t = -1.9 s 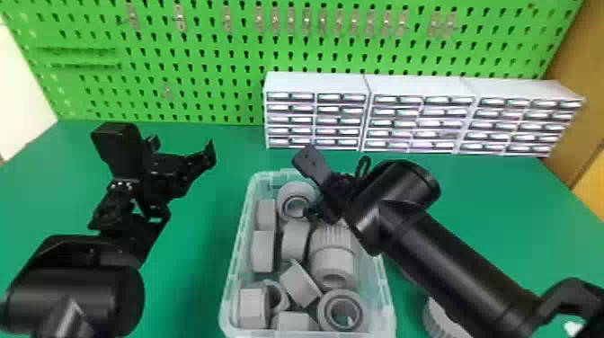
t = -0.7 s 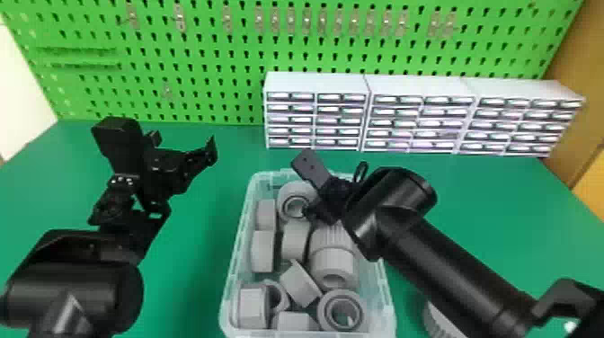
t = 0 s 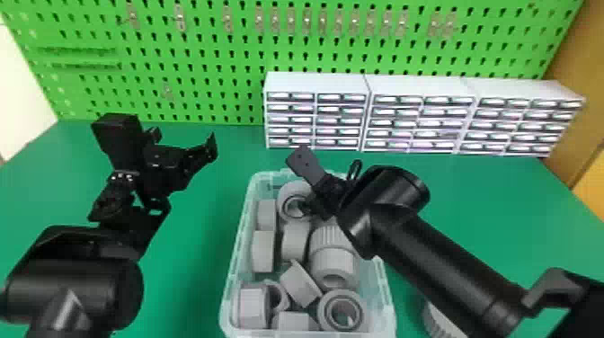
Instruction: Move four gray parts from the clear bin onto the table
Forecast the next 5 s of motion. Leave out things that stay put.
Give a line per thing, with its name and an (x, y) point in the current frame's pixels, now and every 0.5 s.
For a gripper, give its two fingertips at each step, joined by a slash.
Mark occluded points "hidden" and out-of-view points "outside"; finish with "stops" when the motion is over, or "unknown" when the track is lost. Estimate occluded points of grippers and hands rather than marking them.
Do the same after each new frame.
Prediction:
robot's left gripper: (166, 129)/(215, 134) (166, 127)/(216, 133) (167, 123)/(217, 129) (167, 120)/(217, 126) (165, 118)/(215, 125) (164, 117)/(213, 125) (163, 118)/(213, 125) (163, 116)/(213, 124) (162, 115)/(212, 123) (162, 118)/(212, 126) (160, 125)/(210, 132)
robot's right gripper: (303, 199)/(321, 182) (302, 203)/(319, 186) (303, 197)/(320, 180) (298, 202)/(315, 184) (296, 205)/(313, 187) (299, 202)/(316, 184) (304, 199)/(321, 181) (305, 199)/(321, 181) (308, 195)/(317, 185) (302, 196)/(310, 188) (302, 188)/(309, 180)

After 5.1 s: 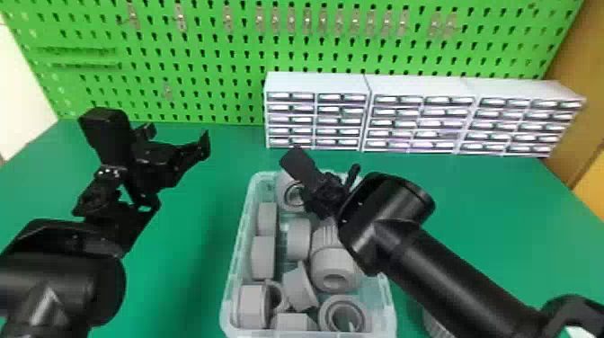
gray stepped ring: (295, 192) (317, 168) (374, 157) (429, 190) (484, 224) (500, 249) (493, 267) (490, 277) (484, 277) (472, 270) (464, 262)
smooth gray cylindrical bushing: (298, 239) (297, 240) (297, 236) (299, 227) (300, 217) stops
robot's left gripper: (160, 125)/(209, 132) (162, 131)/(211, 138) (160, 138)/(209, 143) (157, 137)/(206, 141) (158, 138)/(207, 143) (161, 136)/(209, 142) stops
robot's right gripper: (304, 184)/(312, 177) (328, 164)/(338, 158) (384, 155)/(395, 150) (455, 180)/(468, 178) (504, 223)/(519, 223) (518, 251)/(533, 252) (507, 271)/(521, 274) (502, 281)/(516, 284) (496, 281)/(526, 286) (502, 274)/(536, 278) (496, 245)/(529, 247)

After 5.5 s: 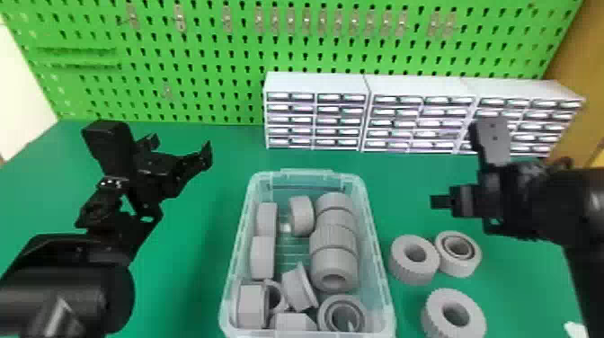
robot's left gripper: (163, 136)/(212, 142) (167, 138)/(215, 145) (169, 139)/(216, 146) (170, 142)/(217, 148) (171, 142)/(218, 149) stops
robot's right gripper: (437, 200)/(466, 199) (370, 190)/(396, 184) (316, 203)/(338, 197) (290, 226)/(312, 222) (283, 240)/(305, 236) (282, 246)/(304, 243) (283, 247)/(306, 243) (274, 253)/(297, 248) (269, 252)/(291, 246) (263, 254)/(283, 250) (260, 259)/(279, 256)

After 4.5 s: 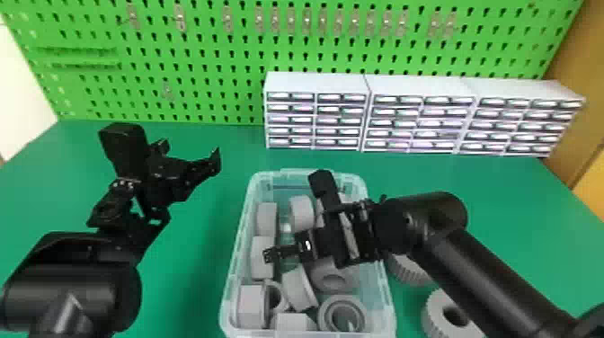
gray hex nut: (261, 257) (261, 257) (261, 257) (261, 255) (260, 252) (269, 251) (282, 251) stops
robot's right gripper: (263, 254)/(283, 250) (260, 259)/(279, 256) (260, 255)/(279, 253) (261, 257)/(275, 255) (266, 254)/(267, 254) (264, 248)/(264, 248) (261, 216)/(261, 216) (277, 229)/(294, 222) (292, 221)/(310, 210) (284, 228)/(302, 215) (276, 239)/(294, 226)

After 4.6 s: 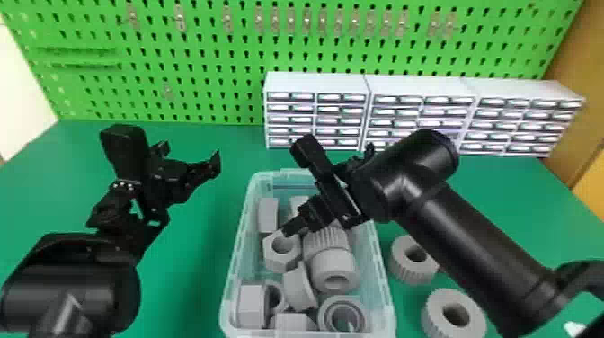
gray hex nut: (282, 251) (282, 251) (282, 251) (282, 251) (282, 251) (282, 251) (288, 251) (289, 250) (290, 238) (301, 212) (324, 191)
robot's left gripper: (174, 144)/(220, 151) (172, 143)/(218, 151) (171, 143)/(217, 150) (172, 142)/(218, 150) (170, 143)/(217, 151) (170, 143)/(217, 151) (170, 142)/(217, 151) (169, 143)/(215, 151) (168, 144)/(214, 152) (165, 148)/(212, 155) (162, 150)/(208, 158)
robot's right gripper: (282, 228)/(300, 215) (275, 245)/(293, 231) (271, 252)/(289, 238) (267, 254)/(285, 239) (259, 255)/(277, 238) (260, 261)/(278, 244) (267, 264)/(285, 247) (272, 258)/(278, 251) (275, 248)/(280, 243) (273, 208)/(278, 204) (300, 175)/(305, 172)

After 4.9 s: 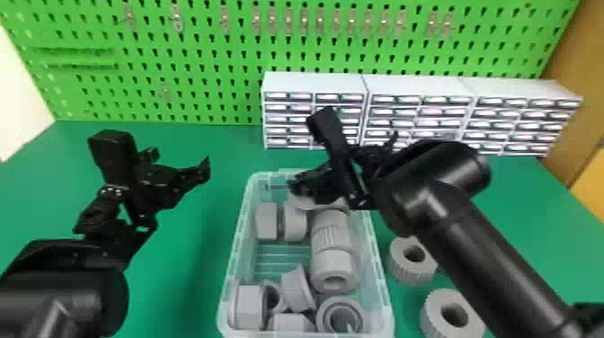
gray hex nut: (311, 191) (376, 194) (441, 197) (475, 248) (503, 291) (500, 294) (498, 293) (492, 298) (486, 294) stops
robot's left gripper: (163, 150)/(209, 157) (161, 151)/(207, 158) (158, 150)/(205, 157) (166, 147)/(213, 155) (168, 148)/(214, 156) (168, 149)/(214, 156) (168, 149)/(214, 156) (168, 149)/(214, 157) (167, 149)/(213, 156) (168, 149)/(214, 157) (172, 141)/(218, 149)
robot's right gripper: (291, 181)/(296, 177) (352, 164)/(357, 161) (419, 182)/(426, 181) (471, 222)/(478, 221) (479, 272)/(487, 272) (477, 272)/(484, 271) (475, 268)/(483, 267) (465, 269)/(500, 265) (464, 268)/(499, 263) (458, 236)/(491, 231) (432, 150)/(463, 141)

